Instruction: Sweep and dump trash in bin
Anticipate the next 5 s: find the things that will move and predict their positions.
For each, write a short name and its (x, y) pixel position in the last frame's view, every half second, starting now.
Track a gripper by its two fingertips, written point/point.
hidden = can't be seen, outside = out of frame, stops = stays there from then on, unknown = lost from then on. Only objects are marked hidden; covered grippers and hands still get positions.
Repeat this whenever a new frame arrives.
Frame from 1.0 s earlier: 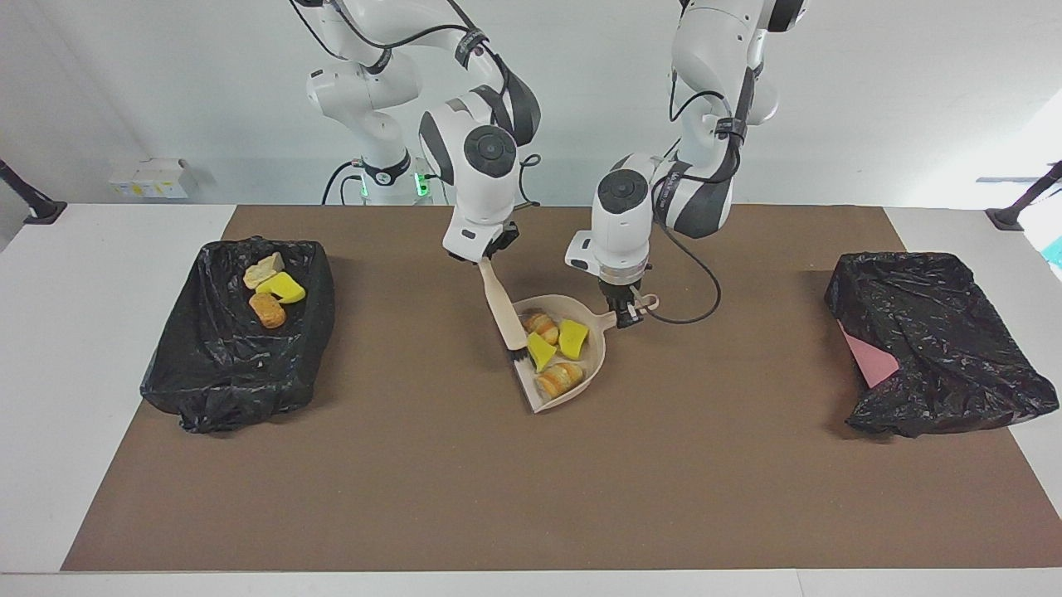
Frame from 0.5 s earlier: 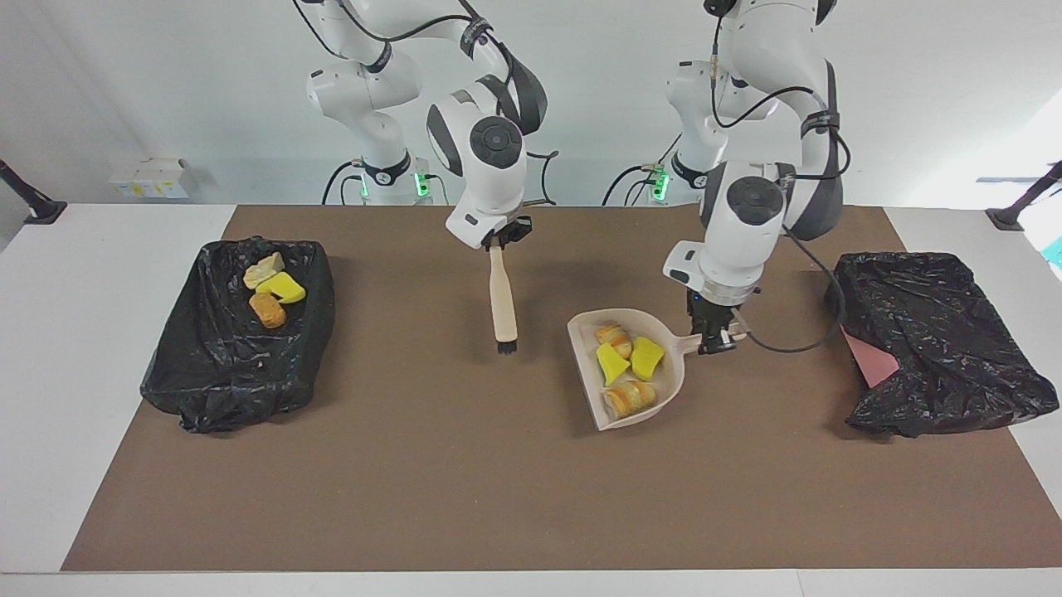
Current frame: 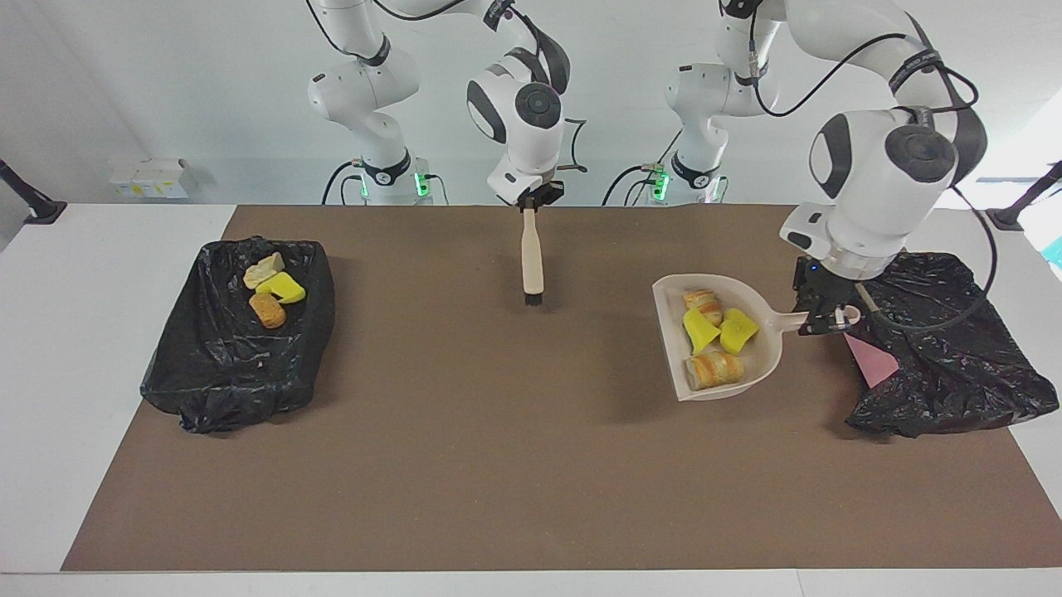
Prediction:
beige hand brush: (531, 255) (544, 244) (543, 239) (541, 234) stops
beige dustpan: (720, 333) (809, 304) (900, 278) (981, 282) (1016, 308) (1023, 284) (1004, 274) (887, 285) (759, 301) (684, 312) (633, 329)
small brown pastry: (702, 305) (792, 274) (879, 252) (948, 257) (954, 292) (878, 297) stops
long striped bread roll: (715, 370) (804, 337) (894, 310) (968, 314) (980, 351) (961, 362) (966, 370) stops
yellow sponge wedge: (699, 330) (790, 299) (876, 274) (943, 280) (950, 319) (929, 325) (939, 325) stops
yellow sponge block: (737, 330) (827, 302) (916, 277) (991, 276) (999, 307) (955, 312) (966, 332) stops
robot's left gripper: (797, 317)/(803, 332) (894, 294)/(901, 310) (993, 264)/(1000, 278) outside outside outside outside (980, 230)/(990, 245) (813, 247)/(826, 259) (684, 253)/(699, 259) (598, 277)/(613, 280)
robot's right gripper: (523, 210)/(534, 210) (539, 205)/(549, 205) (538, 201)/(548, 201) (533, 200)/(546, 200) (538, 224)/(567, 226) (481, 285)/(524, 288) (409, 312)/(454, 319) (374, 303)/(424, 310) (329, 264)/(385, 268) (304, 239)/(363, 243) (289, 232)/(348, 238)

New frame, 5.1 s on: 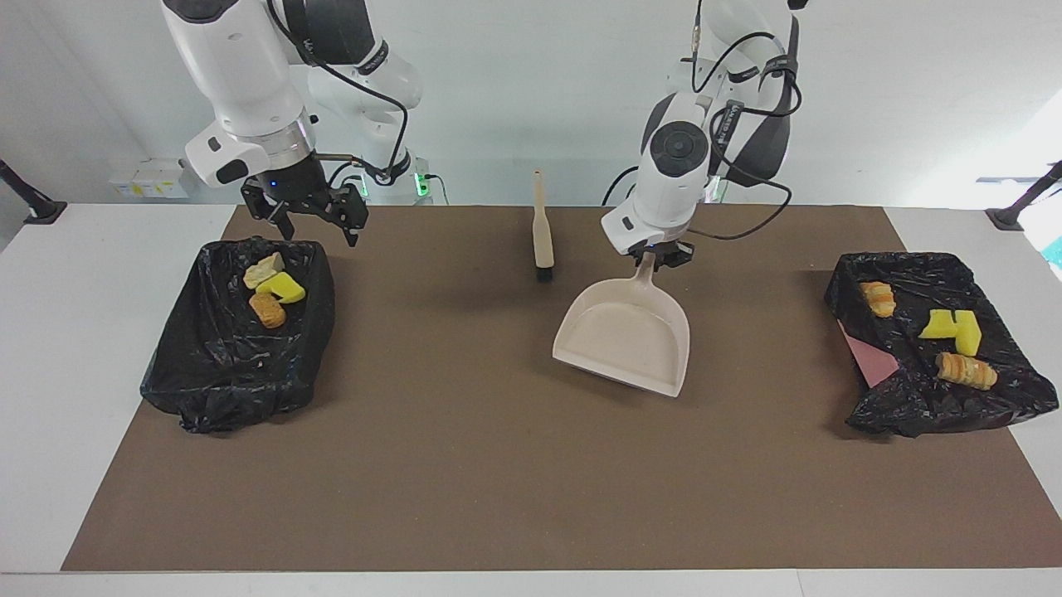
beige dustpan: (626, 332) (548, 368) stops
robot's left gripper: (589, 280)/(605, 282) (544, 306)/(559, 307) (543, 315)/(584, 316) (631, 343)/(678, 339) (720, 352)/(770, 356) (787, 334)/(840, 340) (812, 286)/(866, 287) (828, 263)/(882, 262) (828, 239)/(884, 238) (831, 212)/(888, 211) unknown
robot's right gripper: (287, 230)/(346, 237) (274, 204)/(334, 212) (272, 189)/(332, 197) (268, 186)/(328, 194) (267, 179)/(327, 188) stops

